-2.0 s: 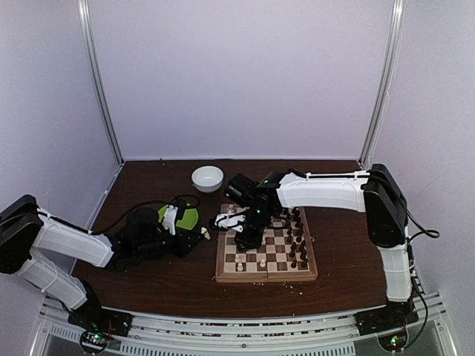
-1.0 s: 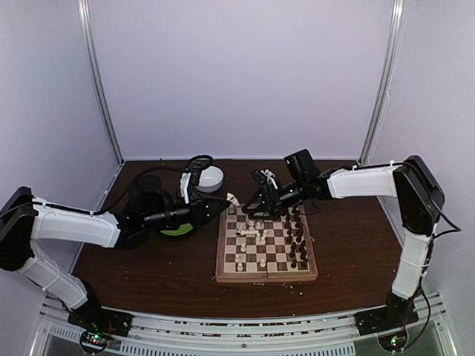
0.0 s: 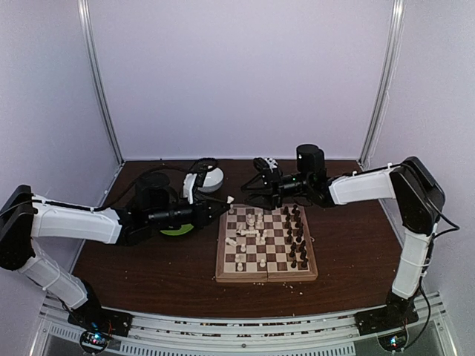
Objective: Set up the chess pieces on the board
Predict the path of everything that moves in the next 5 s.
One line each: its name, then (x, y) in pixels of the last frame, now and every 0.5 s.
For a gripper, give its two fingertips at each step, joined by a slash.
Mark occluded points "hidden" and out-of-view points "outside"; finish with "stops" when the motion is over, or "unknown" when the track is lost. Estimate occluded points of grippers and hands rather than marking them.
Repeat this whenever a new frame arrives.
small white chess piece: (229, 200) (224, 229) (219, 254) (222, 257) (223, 260) stops
robot's left gripper: (226, 205)/(228, 206) (223, 223)/(225, 224) (213, 257)/(215, 258) (215, 260)/(217, 262) (217, 262)/(219, 264) (217, 254)/(227, 261) (212, 225)/(222, 235) (224, 245)/(233, 256) (225, 253)/(230, 261) (223, 256)/(226, 261) (229, 262)/(231, 265)
robot's right gripper: (243, 189)/(244, 201) (262, 191)/(268, 193) (291, 193)/(297, 189) (294, 195)/(299, 190) (295, 197)/(300, 192) (295, 198)/(301, 194) (295, 199)/(301, 194) (294, 201)/(300, 197) stops

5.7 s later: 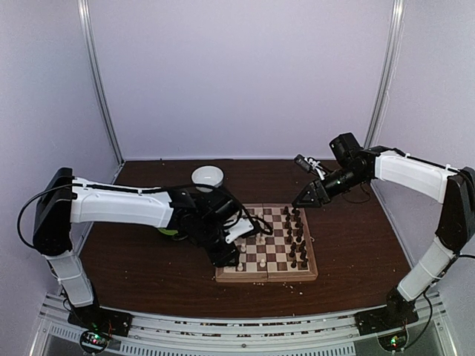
robot's left gripper: (231, 254)/(237, 264) (230, 246)/(231, 247) (237, 252)/(238, 253) (236, 249)/(240, 256) (237, 251)/(240, 258) (239, 252)/(241, 255) (242, 250)/(245, 256) (239, 252)/(241, 256) (240, 255)/(241, 257) (242, 254)/(243, 256) (240, 248)/(244, 256)

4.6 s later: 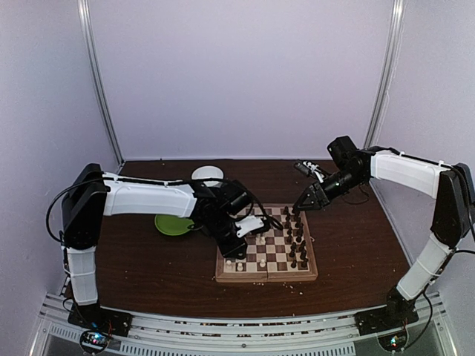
white chess bishop: hidden hidden (231, 241) (231, 241) (232, 242) (233, 242) (229, 220) (236, 192) (239, 186) (239, 187) (236, 202)
robot's left gripper: (242, 254)/(244, 258) (238, 243)/(243, 251) (221, 230)/(227, 241) (228, 232)/(229, 244) (231, 238)/(232, 247) (230, 242)/(230, 247) (223, 225)/(224, 229) (235, 191)/(238, 193) (239, 191)/(241, 193) (239, 192)/(244, 197) (198, 171)/(208, 179)
robot's right gripper: (294, 209)/(299, 206) (294, 209)/(299, 206) (294, 209)/(299, 206) (294, 209)/(299, 206) (294, 210)/(299, 207) (293, 209)/(298, 206) (292, 197)/(298, 195) (261, 178)/(266, 176) (242, 190)/(245, 189) (243, 189)/(243, 189) (241, 199)/(242, 199)

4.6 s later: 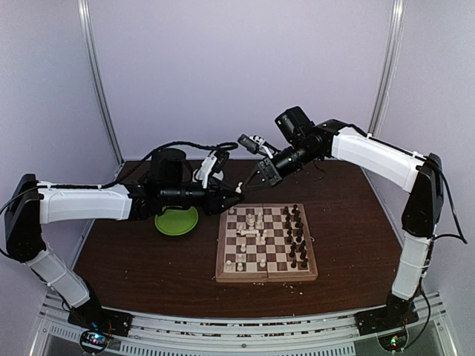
white chess bishop: (239, 188) (235, 205) (231, 237) (230, 254) stops
robot's left gripper: (238, 192)/(243, 198) (186, 162)/(197, 169) (151, 153)/(165, 159) (151, 155)/(164, 160) (151, 155)/(164, 160) (154, 157)/(167, 163) (199, 192)/(210, 198) (228, 223)/(240, 229) (235, 218)/(246, 223) (232, 224)/(243, 229) (232, 228)/(242, 232)
robot's right gripper: (243, 189)/(244, 189) (239, 205)/(240, 204) (229, 243)/(230, 241) (232, 253)/(233, 251) (232, 255)/(233, 253) (233, 254)/(235, 248) (281, 201)/(285, 196) (299, 198)/(303, 193) (299, 198)/(303, 193) (299, 200)/(302, 195) (298, 202)/(301, 198)

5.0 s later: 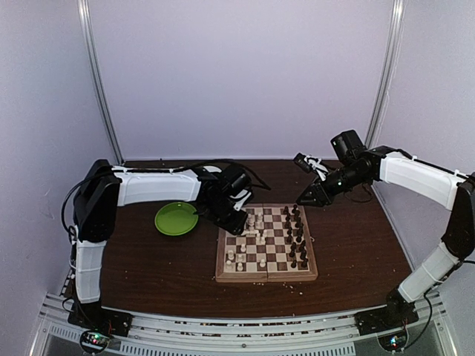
robot's left gripper: (233, 227)/(242, 232) (233, 225)/(241, 228) (236, 226)/(245, 229) (236, 227)/(244, 230) (228, 225)/(236, 228) (230, 213)/(237, 220) (243, 225)/(245, 233) (240, 234)/(241, 241) (239, 227)/(240, 237) (240, 224)/(241, 233) (239, 229)/(240, 235)

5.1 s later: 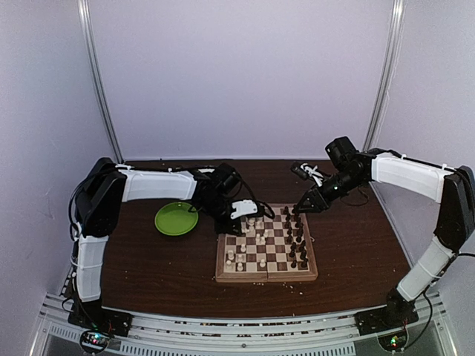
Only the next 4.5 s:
tall white chess king: (240, 231) (241, 230) (244, 222) (243, 214) stops
robot's left gripper: (239, 230)/(240, 234) (241, 230)/(241, 233) (244, 222)/(245, 225) (244, 213)/(245, 215) (243, 215)/(245, 217) (243, 212)/(245, 216) (220, 197)/(228, 206) (234, 213)/(242, 225) (237, 210)/(244, 221) (237, 213)/(242, 221)
robot's right gripper: (296, 210)/(299, 207) (292, 204)/(295, 202) (270, 205)/(274, 205) (250, 217)/(254, 218) (246, 214)/(250, 215) (244, 211)/(246, 212) (247, 209)/(248, 210) (247, 204)/(248, 204) stops

